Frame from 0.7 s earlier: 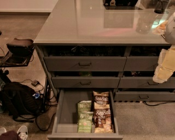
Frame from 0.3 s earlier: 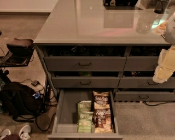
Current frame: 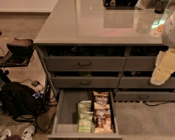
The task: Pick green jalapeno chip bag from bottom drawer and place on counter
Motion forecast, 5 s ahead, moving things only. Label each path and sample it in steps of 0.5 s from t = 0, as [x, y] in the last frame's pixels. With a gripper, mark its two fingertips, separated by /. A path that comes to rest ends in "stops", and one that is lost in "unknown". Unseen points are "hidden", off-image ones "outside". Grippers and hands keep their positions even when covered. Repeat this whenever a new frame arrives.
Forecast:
robot gripper with yellow fingers: [154, 83]/[151, 34] [133, 106]/[127, 61] [115, 126]/[111, 89] [103, 139]/[100, 111] [98, 139]/[97, 118] [95, 137]/[96, 109] [94, 136]/[95, 106] [94, 134]/[96, 106] [93, 131]/[96, 106] [90, 127]/[95, 106] [88, 126]/[93, 106]

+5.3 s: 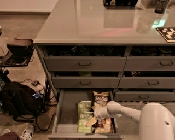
green jalapeno chip bag: [85, 122] [85, 122] [85, 122] [85, 123] [85, 123] [85, 124] [88, 121] [94, 113] [103, 98] [103, 95] [101, 94]
robot gripper with yellow fingers: [87, 126]/[92, 107] [84, 126]/[90, 108] [82, 127]/[88, 109] [81, 128]/[86, 113] [80, 126]/[83, 115] [83, 123]/[83, 117] [88, 119]/[87, 114] [95, 111]/[95, 107] [106, 98]/[107, 94] [106, 93]/[107, 89] [104, 92]/[105, 88]

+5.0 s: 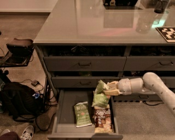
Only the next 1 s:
green jalapeno chip bag: [101, 94] [100, 93] [97, 88]
robot gripper with yellow fingers: [104, 92]/[105, 88] [102, 90]/[104, 86] [100, 85]/[101, 80]

